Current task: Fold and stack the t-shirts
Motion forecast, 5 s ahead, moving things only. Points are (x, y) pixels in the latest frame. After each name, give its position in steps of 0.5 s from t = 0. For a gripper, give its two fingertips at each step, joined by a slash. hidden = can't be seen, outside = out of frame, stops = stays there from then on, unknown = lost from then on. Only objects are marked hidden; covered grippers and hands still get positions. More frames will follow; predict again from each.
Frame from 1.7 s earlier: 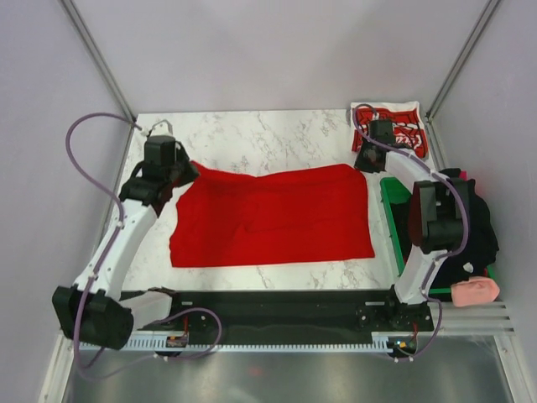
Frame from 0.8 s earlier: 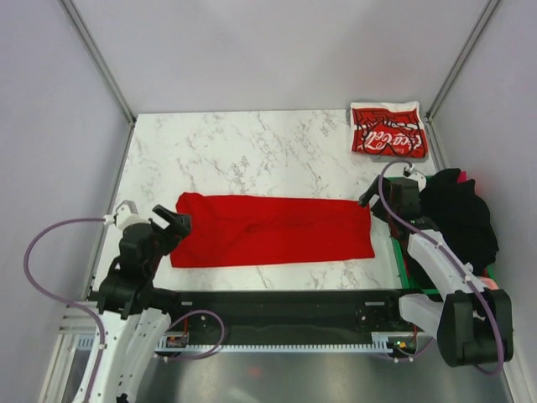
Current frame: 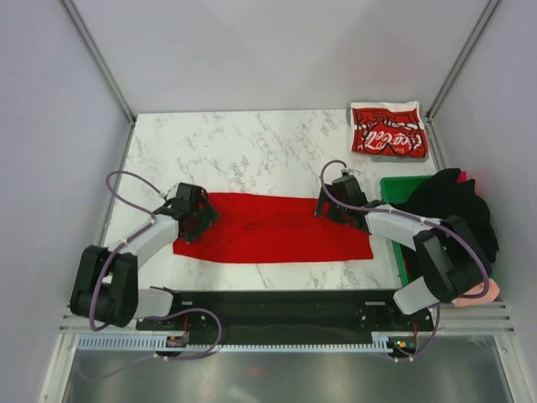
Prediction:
plain red t-shirt: (273, 228) (255, 223) (237, 218) (236, 217) (240, 208) (248, 191) (248, 189) (248, 189) (248, 189) (249, 189) (252, 191)
robot's left gripper: (199, 235)/(217, 220) (235, 156)/(253, 144) (221, 108)/(243, 93) (183, 171)/(206, 157) (183, 212)/(205, 199) (190, 217)/(211, 205) (192, 226)/(213, 214) (194, 247)/(211, 233) (197, 259)/(210, 248) (205, 261)/(211, 257) (219, 259)/(219, 259)
robot's right gripper: (316, 212)/(339, 218) (234, 287)/(260, 282) (255, 229)/(283, 229) (278, 169)/(295, 175) (281, 167)/(281, 167) (267, 128)/(287, 131) (283, 162)/(306, 166) (263, 267)/(279, 266) (267, 267)/(270, 268) (268, 266)/(268, 266) (283, 267)/(283, 267)

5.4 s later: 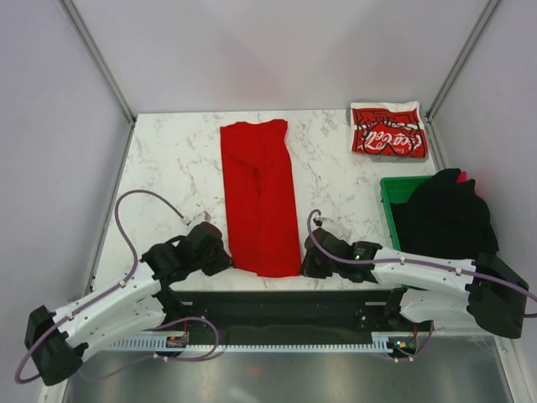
plain red t-shirt: (260, 198) (258, 172) (258, 173) (258, 173) (258, 173) (258, 173) (258, 173) (258, 173) (258, 173) (262, 180) (268, 210)
robot's left gripper: (233, 262)/(233, 262) (233, 206)/(233, 206) (229, 189)/(229, 189) (229, 188)/(229, 188) (221, 163)/(239, 150) (212, 186)/(230, 173) (216, 227)/(232, 217) (224, 227)/(237, 218) (229, 223)/(231, 222) (236, 221)/(236, 221) (243, 241)/(243, 241)
robot's right gripper: (299, 271)/(299, 271) (299, 197)/(299, 197) (292, 175)/(292, 175) (288, 178)/(288, 178) (278, 154)/(297, 157) (281, 188)/(298, 189) (289, 213)/(301, 213) (293, 215)/(293, 215) (292, 215)/(292, 215) (301, 224)/(301, 224) (311, 239)/(311, 239)

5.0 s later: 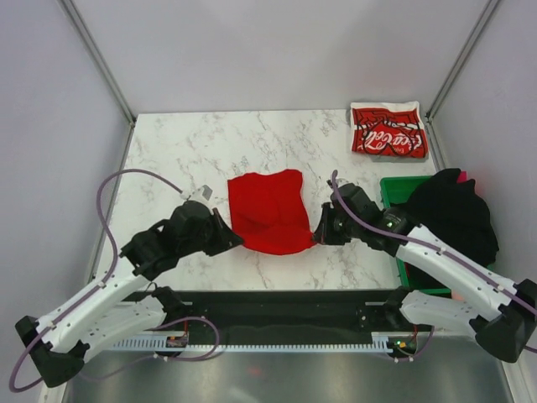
plain red t-shirt: (268, 212) (268, 211) (268, 210) (267, 208) (267, 206) (267, 206) (267, 206) (328, 158) (374, 126) (381, 118) (382, 123)
robot's left gripper: (242, 240)/(242, 240) (231, 215)/(231, 215) (229, 191)/(229, 191) (223, 184)/(238, 175) (213, 169)/(234, 155) (197, 208)/(221, 196) (178, 216)/(205, 207) (163, 218)/(192, 209) (154, 221)/(183, 210) stops
robot's right gripper: (312, 238)/(312, 238) (311, 206)/(311, 206) (304, 181)/(304, 181) (293, 174)/(314, 174) (294, 176)/(315, 179) (286, 183)/(300, 186) (292, 185)/(292, 185) (345, 129)/(345, 129) (372, 97)/(372, 97) (399, 83)/(399, 83) (406, 94)/(406, 94)

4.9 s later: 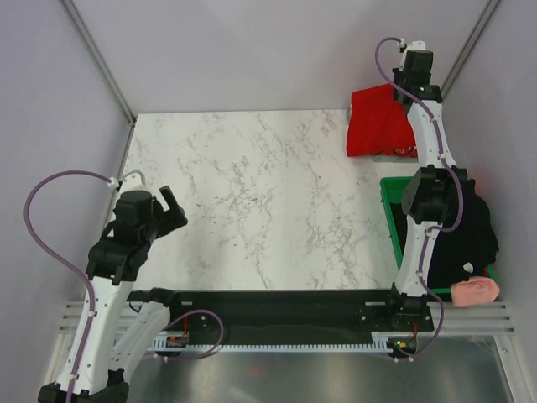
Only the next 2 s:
robot's left gripper: (153, 222)/(181, 210) (154, 223)/(182, 210) (151, 226)/(180, 212) (166, 217)/(193, 207) (172, 214)/(199, 206)
robot's right gripper: (405, 92)/(405, 92) (402, 108)/(417, 108) (420, 84)/(448, 93) (380, 131)/(405, 140) (347, 218)/(368, 225)

